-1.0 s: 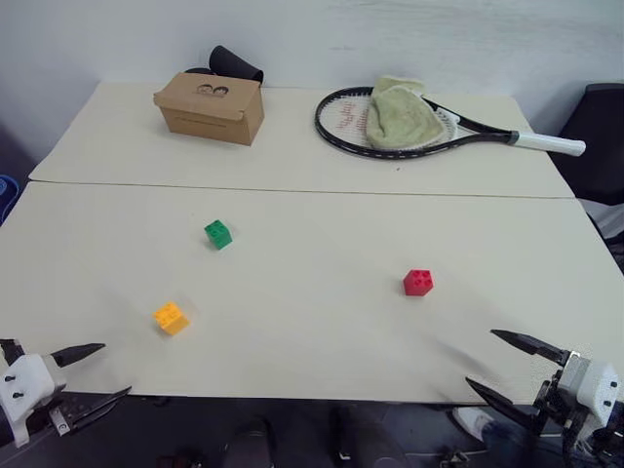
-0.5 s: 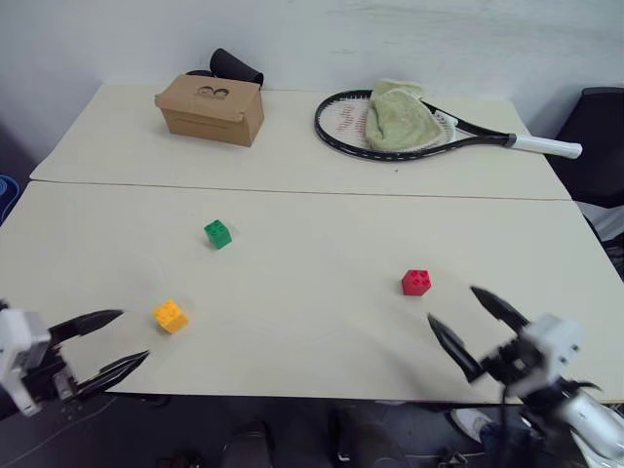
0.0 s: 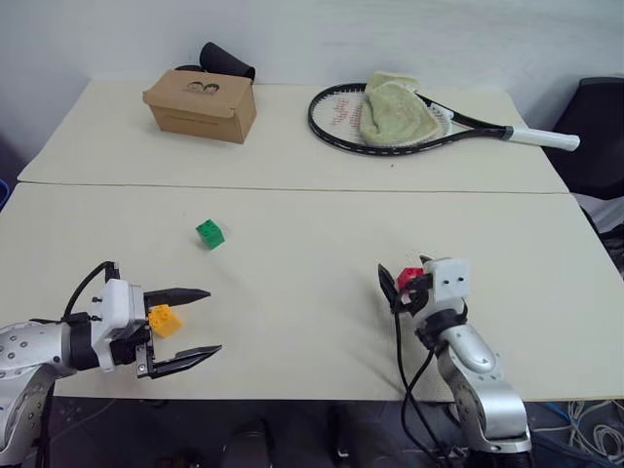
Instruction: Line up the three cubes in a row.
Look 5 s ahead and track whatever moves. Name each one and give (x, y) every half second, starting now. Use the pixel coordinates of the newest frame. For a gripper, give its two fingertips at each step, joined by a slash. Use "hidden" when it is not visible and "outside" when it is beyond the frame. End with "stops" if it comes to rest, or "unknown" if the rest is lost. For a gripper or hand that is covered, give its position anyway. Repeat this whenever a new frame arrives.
red cube: (410, 281) (392, 274) (370, 296) (365, 302) (368, 304) (371, 306) (369, 304) (379, 307) (371, 304) stops
green cube: (210, 234) (206, 235) (205, 235) (207, 235) (210, 234) (213, 233) (210, 231) (243, 240) (306, 289) (307, 293) (307, 298)
yellow cube: (164, 320) (160, 320) (160, 321) (161, 320) (163, 318) (166, 316) (165, 317) (176, 310) hidden hidden (169, 314)
left gripper: (211, 293)/(222, 346) (206, 292)/(218, 344) (205, 300)/(218, 352) (199, 284)/(215, 330) (192, 249)/(213, 286) (186, 215)/(210, 242) (211, 215)/(229, 234) (248, 226)/(254, 248) (314, 277)/(315, 299) (313, 268)/(312, 298) (312, 259)/(310, 298)
right gripper: (420, 255)/(379, 264) (397, 263)/(372, 275) (365, 285)/(357, 307) (370, 281)/(362, 310) (393, 264)/(379, 302) (417, 248)/(396, 295) (425, 249)/(401, 294) (445, 258)/(422, 311) (454, 284)/(437, 337) (452, 287)/(434, 340) (449, 291)/(431, 343)

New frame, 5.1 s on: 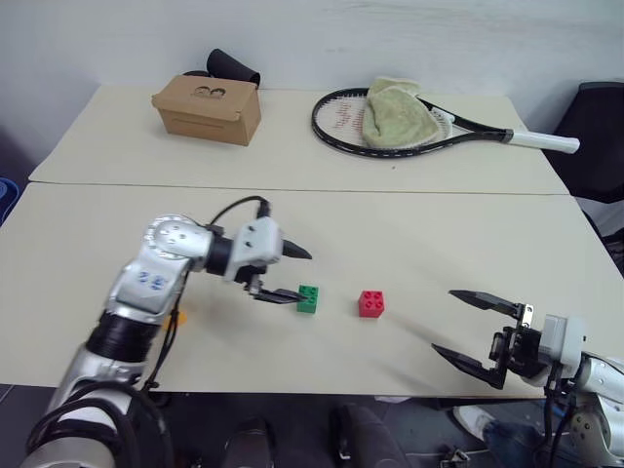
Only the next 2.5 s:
yellow cube: (169, 314) (166, 316) (164, 316) (175, 311) (237, 290) (247, 297)
left gripper: (312, 257)/(309, 297) (127, 286)/(150, 321) (96, 314)/(123, 339) (177, 297)/(192, 317) (246, 277)/(249, 302) (257, 287)/(256, 309)
right gripper: (449, 292)/(431, 343) (405, 265)/(395, 323) (381, 260)/(376, 322) (383, 264)/(377, 324) (398, 267)/(389, 325) (408, 274)/(395, 331)

